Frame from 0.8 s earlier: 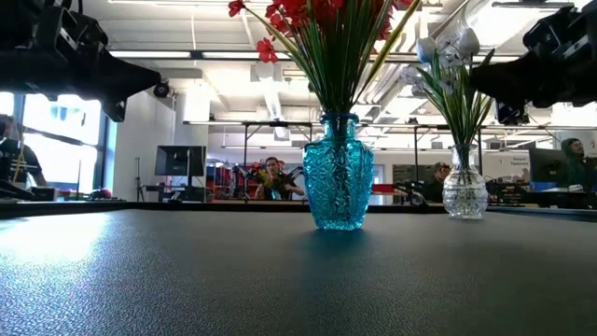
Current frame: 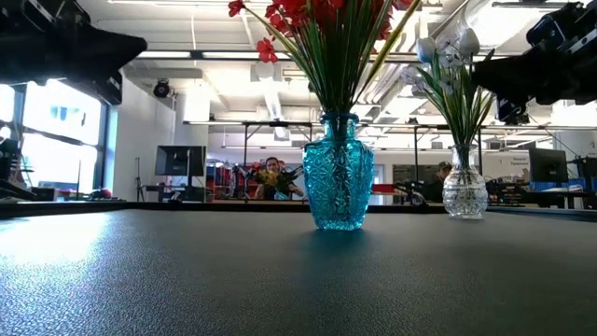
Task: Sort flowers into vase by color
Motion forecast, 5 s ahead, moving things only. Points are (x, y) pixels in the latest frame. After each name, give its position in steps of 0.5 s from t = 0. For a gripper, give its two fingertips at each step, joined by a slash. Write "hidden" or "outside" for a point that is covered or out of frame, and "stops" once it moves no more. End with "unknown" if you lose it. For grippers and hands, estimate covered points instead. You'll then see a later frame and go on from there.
left gripper: (146, 47)/(145, 42) (146, 48)/(145, 43) (147, 51)/(146, 47) (147, 69)/(146, 64) stops

